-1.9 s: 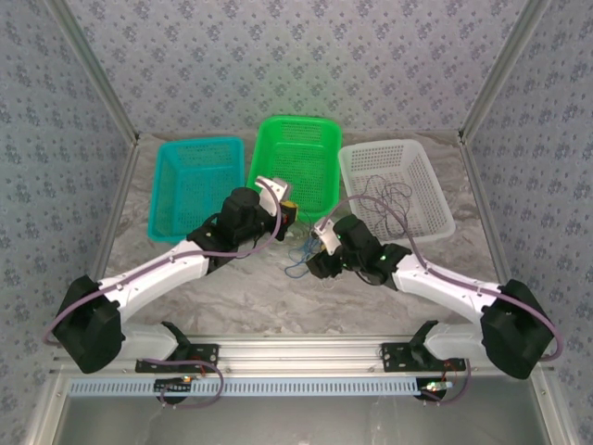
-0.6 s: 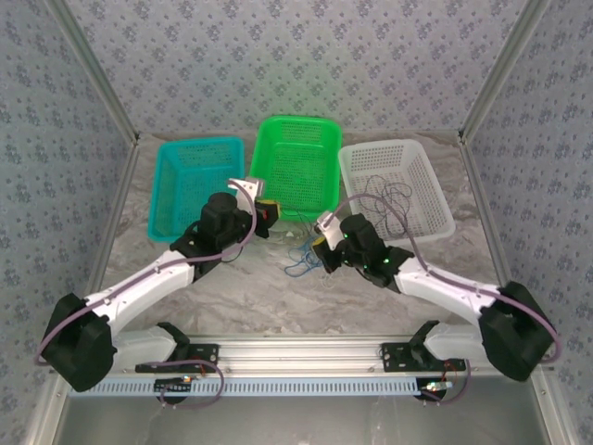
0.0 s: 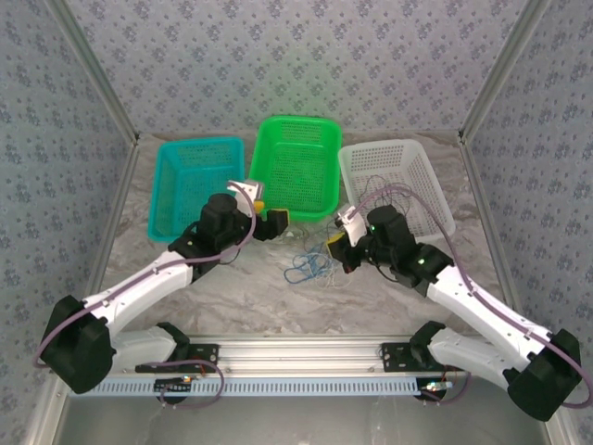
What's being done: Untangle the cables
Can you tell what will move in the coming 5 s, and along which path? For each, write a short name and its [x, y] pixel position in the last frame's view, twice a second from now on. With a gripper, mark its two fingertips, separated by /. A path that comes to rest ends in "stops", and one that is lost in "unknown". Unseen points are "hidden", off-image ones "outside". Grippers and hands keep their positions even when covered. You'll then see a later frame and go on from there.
black cable: [321, 235] [323, 235] [324, 235] [324, 235] [324, 237] [320, 240] [306, 226] [292, 212] [297, 206] [330, 210] [351, 195]
robot's left gripper: [264, 205]/[286, 212] [282, 226]/[299, 239] [287, 222]/[303, 235] [303, 222]/[315, 234] [317, 230]/[320, 234] [316, 217]/[316, 217] [294, 190]/[294, 190] [248, 167]/[248, 167] [223, 163]/[223, 163] [221, 159]/[223, 158] [221, 170]/[244, 166]
robot's right gripper: [327, 244]/[328, 244] [327, 240]/[327, 239] [328, 238]/[328, 237] [326, 236]/[327, 236] [325, 235]/[326, 234] [322, 253]/[322, 252] [312, 272]/[313, 272] [327, 281]/[328, 281] [346, 267]/[347, 266] [350, 232]/[351, 231] [350, 202]/[351, 202]

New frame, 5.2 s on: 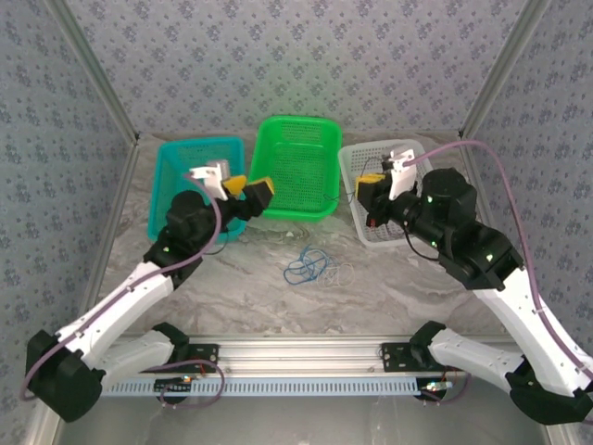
black cable: [357, 188] [355, 180] [357, 179] [360, 179] [366, 179] [373, 183] [379, 187] [387, 181] [389, 197] [389, 202] [389, 204]
robot's left gripper: [246, 179]/[269, 180] [297, 199]/[319, 207] [306, 188]/[327, 198] [325, 176]/[340, 182] [340, 180]/[340, 180] [327, 210]/[327, 210] [325, 221]/[325, 222] [297, 192]/[324, 218] [269, 205]/[300, 223] [259, 211]/[291, 226] [253, 227]/[284, 237]
robot's right gripper: [357, 181]/[358, 180] [357, 166]/[358, 166] [355, 165]/[355, 164] [352, 163]/[353, 163] [368, 161]/[368, 161] [375, 166]/[375, 166] [372, 174]/[373, 174] [395, 150]/[396, 149] [396, 169]/[396, 169] [387, 186]/[410, 190] [351, 205]/[373, 200]

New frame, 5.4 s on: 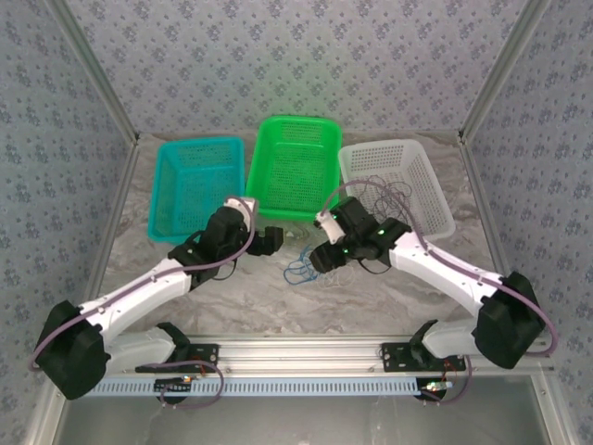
short blue cable: [315, 262] [313, 262] [313, 255] [312, 246] [311, 235] [307, 216] [304, 192] [299, 185] [293, 185] [284, 190] [285, 201]
robot's left gripper: [248, 226]/[278, 230] [239, 227]/[268, 228] [237, 229]/[267, 229] [236, 230]/[265, 231] [250, 226]/[275, 229] [258, 218]/[280, 224] [272, 216]/[292, 225] [260, 214]/[282, 223] [258, 201]/[283, 206] [264, 195]/[285, 202] [269, 188]/[290, 198]
robot's right gripper: [315, 260]/[331, 250] [304, 267]/[316, 256] [308, 262]/[309, 261] [308, 241]/[308, 241] [314, 223]/[314, 222] [312, 203]/[312, 203] [306, 195]/[306, 195] [306, 178]/[307, 178] [287, 176]/[287, 176] [284, 186]/[284, 186] [284, 195]/[284, 195]

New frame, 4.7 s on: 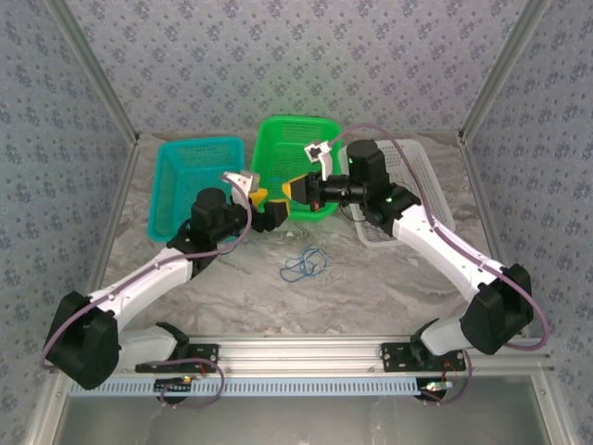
short blue cable: [282, 192] [287, 207] [299, 227] [301, 241] [308, 218] [304, 176] [301, 174] [299, 170] [302, 158] [306, 153] [310, 151]
robot's left gripper: [267, 193]/[288, 201] [275, 192]/[285, 198] [272, 193]/[272, 193] [271, 190]/[272, 191] [232, 169]/[266, 188] [276, 205]/[299, 227] [297, 201]/[317, 228] [306, 193]/[318, 213] [309, 202]/[309, 202] [306, 193]/[306, 193] [316, 199]/[316, 199]
robot's right gripper: [284, 188]/[284, 188] [285, 199]/[285, 199] [293, 221]/[293, 221] [288, 245]/[288, 245] [314, 197]/[314, 197] [305, 174]/[306, 174] [303, 171]/[303, 172] [299, 171]/[300, 172] [306, 156]/[306, 156] [311, 159]/[312, 159] [317, 152]/[317, 152]

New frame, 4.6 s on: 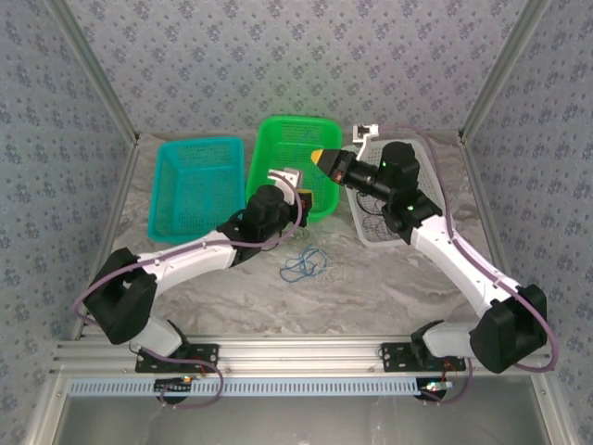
short blue cable: [307, 151] [310, 151] [306, 153] [298, 177] [301, 187] [309, 184] stops
robot's left gripper: [310, 193]/[310, 193] [315, 199]/[315, 199] [257, 194]/[286, 193] [228, 223]/[261, 222] [228, 228]/[261, 229] [238, 229]/[270, 233] [243, 229]/[274, 234] [242, 229]/[274, 233] [242, 229]/[273, 233] [241, 230]/[273, 234] [248, 228]/[278, 233]
robot's right gripper: [313, 155]/[314, 155] [316, 151]/[316, 151] [314, 136]/[314, 137] [301, 165]/[303, 166] [296, 163]/[315, 168] [318, 228]/[337, 225] [308, 253]/[323, 251] [308, 251]/[321, 250] [314, 250]/[316, 250] [321, 241]/[322, 241] [326, 226]/[326, 226]

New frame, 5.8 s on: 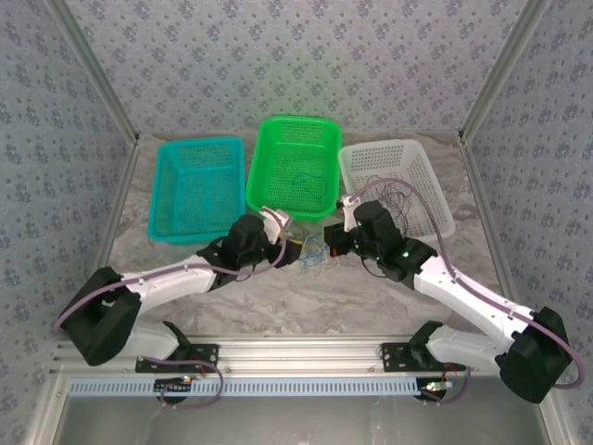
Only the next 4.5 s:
long blue cable: [313, 253] [309, 252] [304, 248] [295, 243] [289, 245] [283, 240] [286, 243] [290, 243] [285, 239] [278, 228]
white cable: [320, 260] [317, 254] [313, 248] [306, 239] [300, 240] [295, 237] [298, 238] [303, 240] [304, 241] [305, 244]
robot's left gripper: [286, 234]/[301, 244] [304, 241]/[304, 241] [298, 242]/[298, 242] [290, 233]/[290, 233] [277, 233]/[277, 233] [270, 227]/[270, 227] [280, 232]/[280, 232] [286, 232]/[286, 232] [272, 230]/[272, 230] [261, 219]/[261, 219]
robot's right gripper: [324, 230]/[325, 230] [329, 231]/[334, 230] [316, 243]/[340, 238] [301, 256]/[324, 252] [316, 261]/[316, 261] [312, 268]/[330, 266] [296, 254]/[317, 249] [305, 246]/[306, 246] [320, 263]/[321, 263] [325, 267]/[326, 267]

